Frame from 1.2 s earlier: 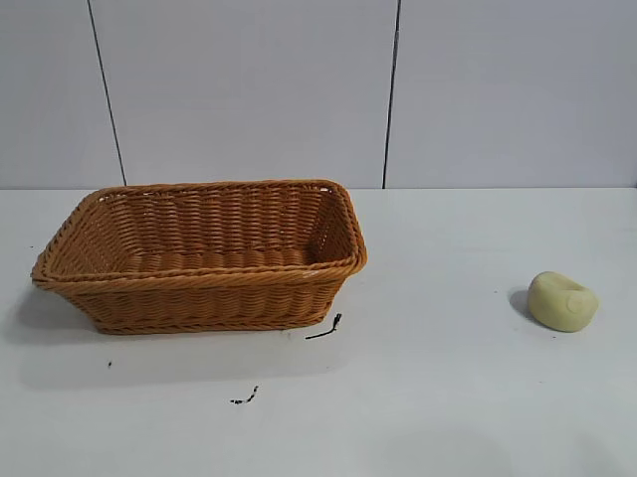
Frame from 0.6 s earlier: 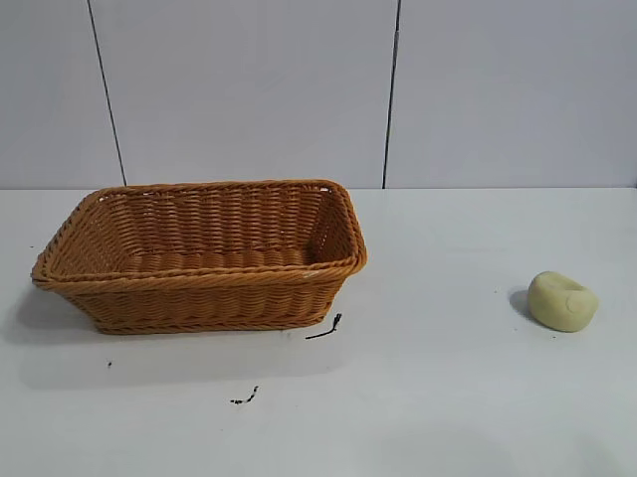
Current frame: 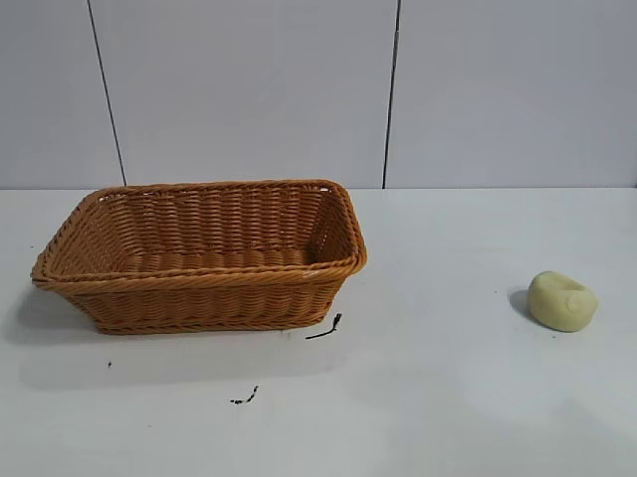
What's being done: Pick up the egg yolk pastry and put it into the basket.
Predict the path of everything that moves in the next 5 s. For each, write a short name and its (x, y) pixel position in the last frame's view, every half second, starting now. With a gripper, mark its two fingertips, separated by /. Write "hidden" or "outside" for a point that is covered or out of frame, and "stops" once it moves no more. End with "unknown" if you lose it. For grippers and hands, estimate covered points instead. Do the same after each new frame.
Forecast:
pale yellow egg yolk pastry: (562, 301) (562, 301) (562, 301) (562, 301) (562, 301) (562, 301) (562, 299) (573, 241) (575, 126) (386, 141) (239, 186)
black robot gripper: outside outside (544, 204)/(634, 192) (524, 268)/(614, 257) (527, 291)/(608, 281) (528, 308)/(599, 300) (540, 314)/(589, 304) (565, 255)/(595, 241) (564, 140)/(600, 126) (376, 156)/(404, 141) (231, 203)/(252, 187)

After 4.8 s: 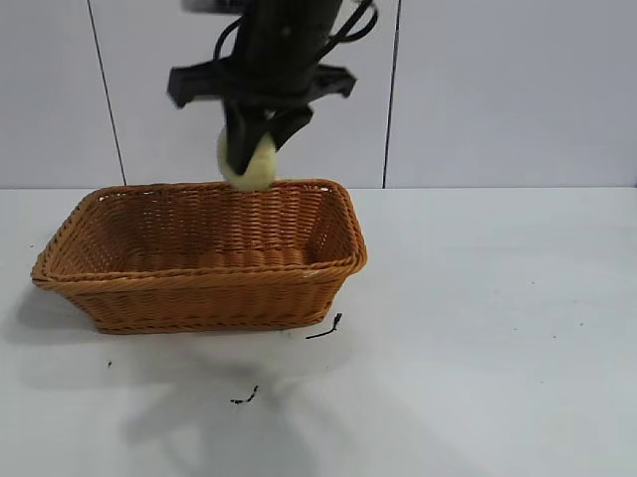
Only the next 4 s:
pale yellow egg yolk pastry: (247, 158) (223, 246) (218, 259) stops
black robot gripper: (239, 174)/(261, 158) (215, 265)/(234, 250) (170, 237)/(250, 216) (293, 193)/(371, 178) (415, 148)/(491, 141) (495, 120)/(574, 117) (535, 102)/(627, 99) outside outside

